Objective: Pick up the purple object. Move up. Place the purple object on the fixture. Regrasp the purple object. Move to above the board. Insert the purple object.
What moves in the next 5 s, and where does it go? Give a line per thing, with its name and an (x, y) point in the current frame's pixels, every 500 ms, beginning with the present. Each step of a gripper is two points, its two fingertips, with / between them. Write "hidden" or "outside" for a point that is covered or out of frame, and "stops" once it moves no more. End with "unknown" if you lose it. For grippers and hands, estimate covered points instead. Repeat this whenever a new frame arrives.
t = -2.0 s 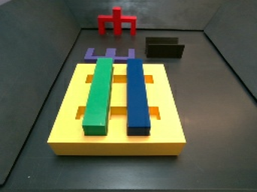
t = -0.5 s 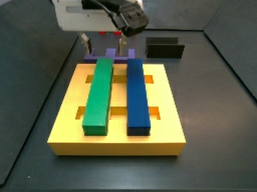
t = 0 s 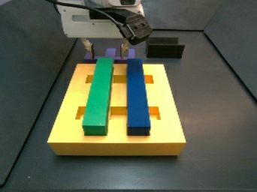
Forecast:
purple three-pronged block: (110, 57) (110, 57) (110, 57) (108, 57) (110, 56) (108, 56) (108, 56) (111, 42) (122, 31) (133, 21) (143, 17)
white robot gripper: (93, 59)/(122, 60) (96, 64)/(126, 64) (94, 65)/(124, 66) (102, 63)/(114, 63) (103, 61)/(116, 62) (102, 61)/(114, 62) (101, 61)/(114, 62) (104, 50)/(117, 50) (115, 36)/(128, 36) (127, 22)/(141, 23) (137, 14)/(151, 15)

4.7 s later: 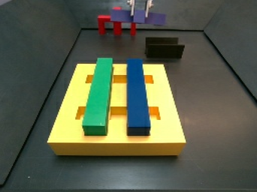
purple three-pronged block: (138, 17) (147, 17) (153, 23) (158, 32) (163, 37) (165, 39) stops
white robot gripper: (133, 16)/(146, 17) (141, 12)/(154, 13) (148, 17)/(161, 18) (154, 27)/(166, 28) (159, 34)/(171, 35) (160, 34)/(177, 36) (158, 30)/(185, 32) (161, 26)/(188, 28) (163, 24)/(189, 25) (160, 22)/(188, 23) (159, 22)/(186, 23)

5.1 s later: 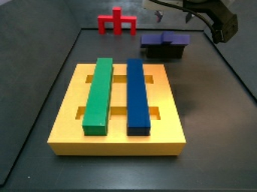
purple three-pronged block: (165, 40) (165, 40) (165, 40) (165, 40) (166, 39) (165, 39) (166, 40) (167, 35) hidden hidden hidden
white robot gripper: (158, 22)/(186, 23) (156, 32)/(184, 32) (154, 35)/(182, 36) (156, 37)/(177, 38) (160, 37)/(174, 38) (161, 37)/(173, 38) (161, 37)/(173, 38) (162, 32)/(174, 33) outside outside outside

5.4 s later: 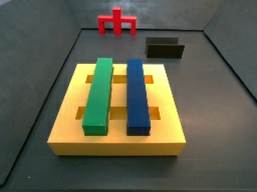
purple three-pronged block: hidden hidden (122, 15) (119, 50) (115, 72) (115, 80) (115, 88) (116, 95) (116, 96) (117, 98) (119, 101)
white robot gripper: outside outside outside (104, 42)/(133, 43) (102, 65)/(129, 66) (103, 74)/(128, 75) (103, 83)/(128, 83) (104, 89)/(128, 90) (105, 91)/(129, 92) (106, 93)/(130, 94) (108, 95)/(131, 96)

